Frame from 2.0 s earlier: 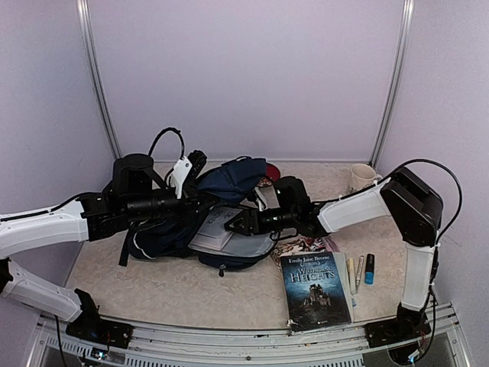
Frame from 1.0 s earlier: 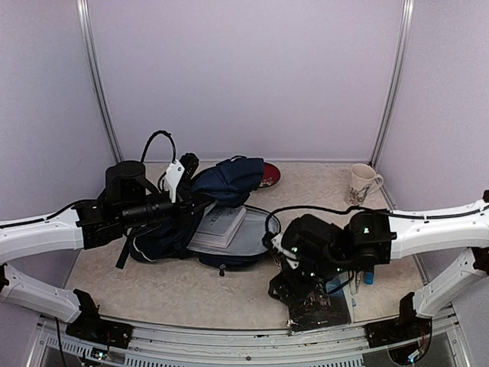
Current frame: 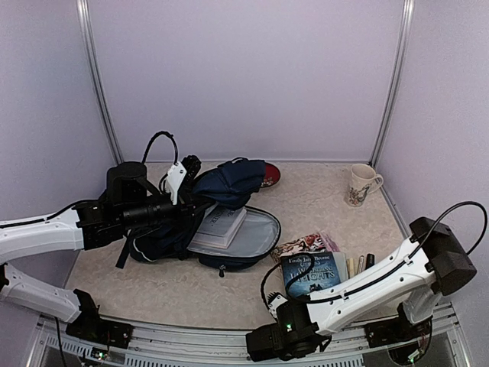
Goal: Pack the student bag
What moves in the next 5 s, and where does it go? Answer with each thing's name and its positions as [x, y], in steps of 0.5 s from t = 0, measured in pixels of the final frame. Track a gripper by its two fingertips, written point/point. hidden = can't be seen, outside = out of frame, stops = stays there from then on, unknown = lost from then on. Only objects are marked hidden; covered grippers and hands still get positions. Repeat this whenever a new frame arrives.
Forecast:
navy blue backpack: [201, 217] [201, 217] [205, 222] [208, 227] [212, 232] [215, 237] stops
thick white book: [218, 224] [218, 224] [219, 229] [220, 234] [222, 238] hidden hidden hidden hidden hidden hidden
dark Wuthering Heights book: [315, 290] [324, 272] [322, 270] [320, 268] [317, 268] [304, 271] [293, 276] [286, 279] [284, 278] [280, 276] [281, 272]
pale green book: [321, 286] [322, 281] [321, 280] [321, 278] stops
robot's left gripper: [212, 197]/[214, 199] [212, 197]/[214, 200] [212, 197]/[214, 200] [227, 211]/[229, 214] [243, 234]/[244, 236] [257, 257]/[258, 259] [261, 264]/[262, 266] stops
robot's right gripper: [295, 336]/[321, 308] [309, 312]/[323, 298] [271, 301]/[299, 278] [334, 237]/[357, 243] [326, 255]/[340, 260] [316, 260]/[329, 265] [302, 265]/[313, 272] [309, 266]/[324, 271] [311, 294]/[323, 302] [294, 283]/[306, 294] [293, 280]/[296, 284]

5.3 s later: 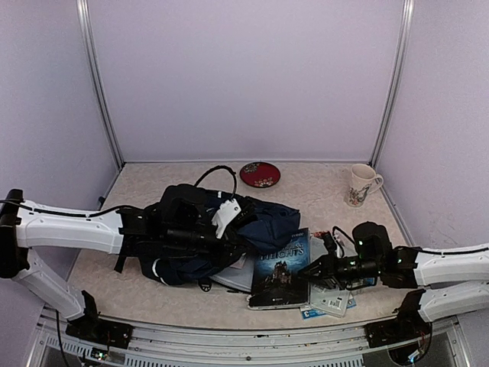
navy blue backpack: [214, 240] [205, 233] [208, 236] [209, 237] [209, 237] [209, 238] [208, 236] [206, 232] [207, 233] [214, 234] [234, 239]
thick white book: [225, 249] [220, 244] [216, 250] [216, 254] [216, 254] [216, 254] [217, 249] [220, 242] [221, 242] [226, 245] [242, 250]
dark Wuthering Heights book: [281, 269] [274, 263] [245, 266] [239, 261] [240, 261] [239, 261] [226, 247] [222, 233] [222, 230] [227, 233] [244, 239]
pink illustrated book: [313, 252] [313, 252] [313, 252] [313, 252] [313, 252] [313, 252] hidden [313, 252] [313, 252] [314, 252] [323, 252]
black and blue highlighter: [369, 269] [369, 269] [369, 269] [369, 269] [369, 269] [369, 269] [369, 269] [369, 269] [369, 269] [371, 270] [378, 274]
robot's left gripper: [252, 243]/[254, 246] [229, 215]/[231, 218] [232, 228]/[233, 231] [231, 226]/[233, 230] [231, 225]/[232, 229] [231, 226]/[232, 229] [230, 222]/[231, 226] [228, 220]/[230, 223] [228, 219]/[230, 223] [230, 217]/[232, 220] [241, 218]/[243, 222]
robot's right gripper: [300, 273]/[302, 275] [297, 264]/[299, 266] [263, 260]/[265, 262] [254, 241]/[269, 244] [277, 241]/[291, 239] [274, 288]/[276, 287] [249, 263]/[251, 262] [252, 244]/[253, 243] [247, 239]/[249, 239] [257, 240]/[267, 239] [305, 260]/[319, 259]

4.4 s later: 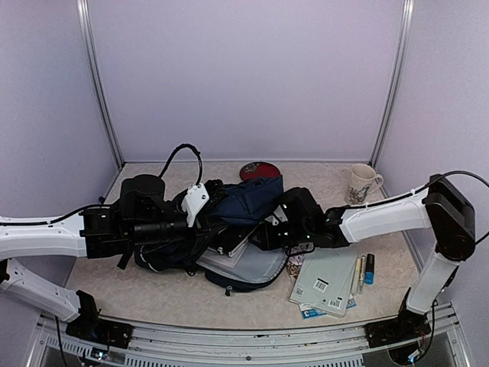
navy blue backpack: [209, 233] [230, 238] [247, 241] [243, 235] [232, 228] [226, 228] stops
thick white book: [223, 244] [239, 249] [251, 253] [244, 250] [234, 242] [221, 240] [217, 240] [217, 240] [220, 239] stops
dark Wuthering Heights book: [223, 232] [241, 237] [255, 242] [250, 238] [240, 232] [230, 230] [226, 230] [226, 230] [230, 229] [230, 229] hidden
pale green book: [324, 277] [332, 278] [338, 278] [338, 278] [319, 274] [300, 277] [294, 275] [293, 269] [311, 237] [268, 230] [247, 234]
pink illustrated book: [313, 252] [321, 252] [329, 252] [330, 253] [322, 248] [311, 249] [307, 250] [307, 250] hidden [313, 249] [313, 249]
Why Do Dogs Bark book: [319, 281] [319, 281] [319, 281] [319, 281] [319, 281] [306, 283] stops
yellow highlighter: [355, 276] [362, 280] [368, 283] [368, 283] [372, 286] stops
thin white pen: [361, 274] [368, 277] [374, 281] [374, 281] [379, 282] stops
black and blue highlighter: [369, 269] [377, 273] [384, 276] stops
robot's left gripper: [229, 218]/[230, 221] [239, 217]/[241, 221] [237, 214]/[238, 218] [225, 202]/[227, 206] [213, 193]/[216, 196] [212, 193]/[214, 196] [212, 195]/[214, 198] [212, 196]/[215, 199] [212, 195]/[214, 198] [210, 193]/[212, 196] [216, 200]/[217, 203]
robot's right gripper: [250, 238]/[258, 237] [296, 260]/[309, 258] [338, 256]/[359, 262] [343, 262]/[371, 270] [325, 261]/[344, 267] [307, 265]/[325, 270] [305, 252]/[315, 259] [299, 261]/[302, 263] [322, 228]/[325, 228] [283, 235]/[283, 227] [250, 241]/[249, 233]

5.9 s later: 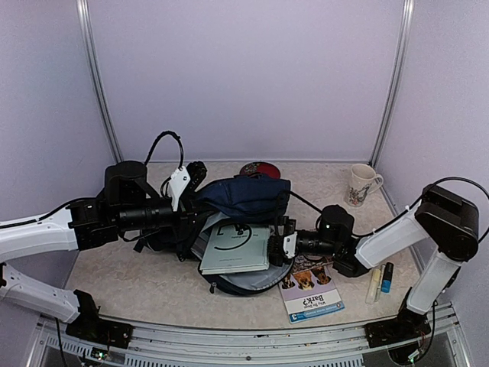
pale green book: [237, 245] [238, 250] [238, 252] [236, 253] [234, 255] [235, 255] [238, 252] [237, 249] [225, 240] [218, 230] [221, 230]
robot's right gripper: [251, 250]/[254, 222] [271, 268]/[273, 227] [275, 243]/[285, 226] [256, 268]/[272, 265] [255, 273]/[261, 275] [268, 258]/[270, 260] [270, 222]/[276, 225] [282, 248]/[286, 247] [252, 274]/[252, 274] [236, 248]/[236, 248] [237, 267]/[246, 249]

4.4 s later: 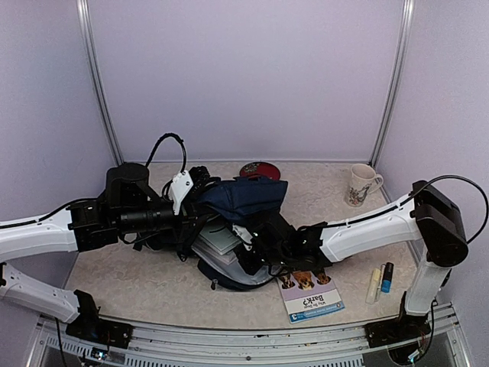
pink illustrated book: hidden hidden [316, 248] [314, 247] [312, 246] [311, 232] [309, 218] [279, 226] [247, 235] [237, 236] [231, 237]
robot's right gripper: [236, 250]/[236, 250] [236, 264]/[245, 249] [285, 229]/[297, 216] [338, 234]/[355, 239] [324, 239]/[333, 245] [315, 230]/[315, 231] [319, 209]/[319, 209] [286, 240]/[286, 238] [255, 240]/[255, 238] [250, 243]/[250, 242] [240, 247]/[232, 226]

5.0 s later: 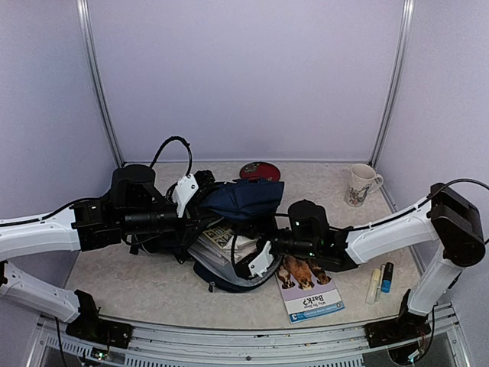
pink illustrated book: [231, 236] [233, 239] [233, 240] [228, 236] [223, 232] [222, 230] [224, 230] [224, 231] stops
Why Do Dogs Bark book: [308, 284] [308, 284] [308, 284] [308, 284] [308, 284] [308, 284] [308, 284] [307, 284] [295, 283] [278, 276] [265, 271]
robot's left gripper: [219, 211]/[221, 214] [220, 211]/[221, 215] [220, 211]/[221, 215] [220, 212]/[221, 215] [220, 212]/[222, 216] [220, 212]/[222, 215] [222, 215]/[224, 219] [224, 218]/[226, 222] [231, 227]/[232, 230] [234, 231]/[235, 234] [234, 231]/[236, 234]
robot's right gripper: [240, 245]/[233, 228] [253, 268]/[244, 234] [266, 269]/[266, 269] [255, 244]/[255, 244] [234, 236]/[234, 236] [246, 236]/[248, 216] [310, 239]/[326, 233] [324, 290]/[341, 290] [309, 290]/[321, 293] [300, 270]/[308, 277] [284, 267]/[290, 272]

